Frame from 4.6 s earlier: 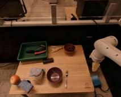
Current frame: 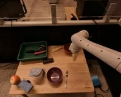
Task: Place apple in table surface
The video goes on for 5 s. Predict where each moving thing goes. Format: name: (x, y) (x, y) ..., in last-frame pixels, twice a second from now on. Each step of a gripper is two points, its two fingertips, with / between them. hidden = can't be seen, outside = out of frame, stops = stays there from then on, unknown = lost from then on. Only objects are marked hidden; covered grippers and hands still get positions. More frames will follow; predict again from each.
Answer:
robot's right gripper: (73, 60)/(69, 49) (73, 59)/(68, 48) (67, 63)/(60, 53) (55, 72)/(45, 62) (41, 79)/(29, 71) (27, 89)/(12, 83) (27, 87)/(13, 82) (27, 85)/(16, 81) (25, 82)/(19, 80) (23, 79)/(22, 78) (24, 78)/(22, 77)

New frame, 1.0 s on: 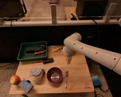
robot's right gripper: (67, 63)/(60, 53) (55, 72)/(45, 62) (41, 79)/(29, 71) (27, 89)/(12, 83) (27, 87)/(13, 82) (27, 85)/(16, 81) (25, 82)/(19, 80) (23, 79)/(22, 78) (24, 78)/(22, 77) (28, 78)/(20, 75) (30, 78)/(18, 73)

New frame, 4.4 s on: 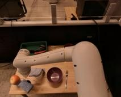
robot's right gripper: (27, 78)/(20, 75) (30, 79)/(18, 73) (29, 77)/(19, 72) (29, 75)/(20, 71) (27, 72)/(24, 70) (27, 70)/(25, 69) (27, 69)/(25, 68) (28, 70)/(26, 68) (29, 70)/(27, 69) (30, 70)/(27, 68) (31, 70)/(28, 68)

